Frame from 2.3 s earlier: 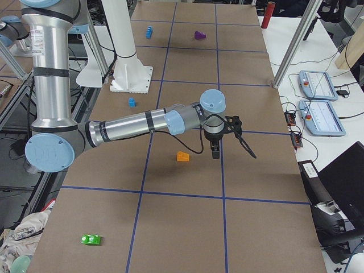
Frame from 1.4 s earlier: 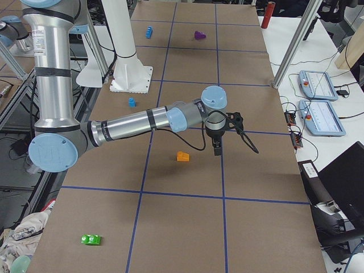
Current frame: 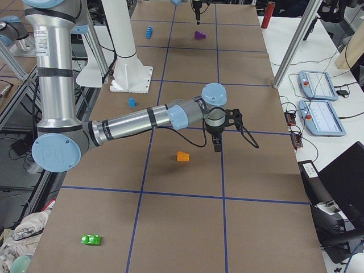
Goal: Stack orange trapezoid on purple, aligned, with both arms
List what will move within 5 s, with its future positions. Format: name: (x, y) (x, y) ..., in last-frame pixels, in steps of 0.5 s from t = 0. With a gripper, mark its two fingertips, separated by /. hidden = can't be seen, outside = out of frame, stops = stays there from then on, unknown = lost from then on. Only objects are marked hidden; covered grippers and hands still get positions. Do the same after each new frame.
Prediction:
purple trapezoid block: (200, 35) (200, 35) (200, 35) (200, 35) (201, 37) (202, 39) (203, 48) (202, 61) (200, 71) (198, 78) (198, 80)
robot's left gripper: (197, 20)/(198, 25) (195, 28)/(196, 33) (198, 32)/(198, 37) (198, 34)/(199, 37) (198, 34)/(199, 37) (200, 36)/(201, 38) (203, 46)/(203, 48) (201, 59)/(200, 62) (200, 71)/(199, 74) (197, 76)/(196, 79) (196, 77)/(195, 80)

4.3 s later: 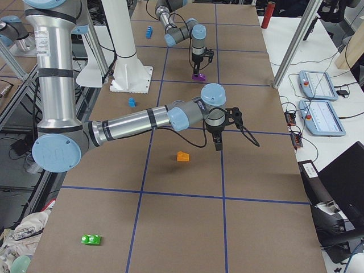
orange trapezoid block: (183, 156) (183, 156) (183, 156) (183, 156) (183, 156) (183, 156) (183, 156) (183, 156) (184, 154) (190, 138) (201, 105)
robot's left gripper: (198, 74)/(197, 77) (196, 77)/(195, 80) (197, 76)/(195, 81) (203, 63)/(201, 70) (208, 33)/(205, 39) (206, 19)/(202, 24) stops
robot's right gripper: (214, 132)/(218, 148) (214, 132)/(218, 148) (214, 132)/(218, 148) (212, 130)/(216, 146) (207, 130)/(209, 145) (195, 139)/(197, 154) (188, 145)/(189, 159) (183, 149)/(184, 162) (183, 154)/(183, 159) (192, 139)/(192, 144) (204, 105)/(204, 109)

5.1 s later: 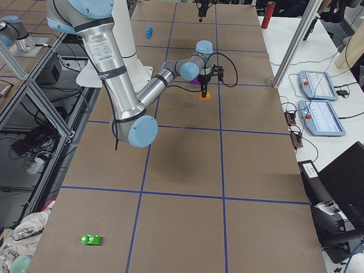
orange trapezoid block: (204, 96) (201, 86) (197, 76) stops
robot's right gripper: (204, 95)/(204, 99) (201, 71)/(200, 74) (196, 70)/(196, 73) (197, 71)/(196, 74) (196, 71)/(196, 74) stops

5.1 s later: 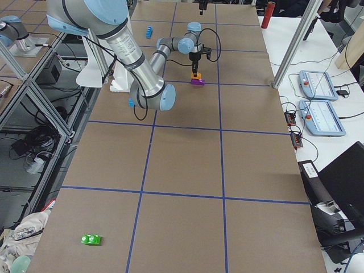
robot's left gripper: (205, 11)/(201, 15) (205, 11)/(201, 15) (205, 11)/(201, 15) (205, 11)/(201, 15) (205, 11)/(201, 15) (204, 5)/(201, 10) outside/(202, 1) outside stops
robot's right gripper: (196, 74)/(195, 77) (195, 76)/(195, 79) (195, 76)/(194, 79) (195, 73)/(194, 79) (203, 68)/(203, 76) (219, 82)/(221, 92) (227, 114)/(232, 127) (219, 150)/(224, 167) (203, 172)/(205, 192) stops

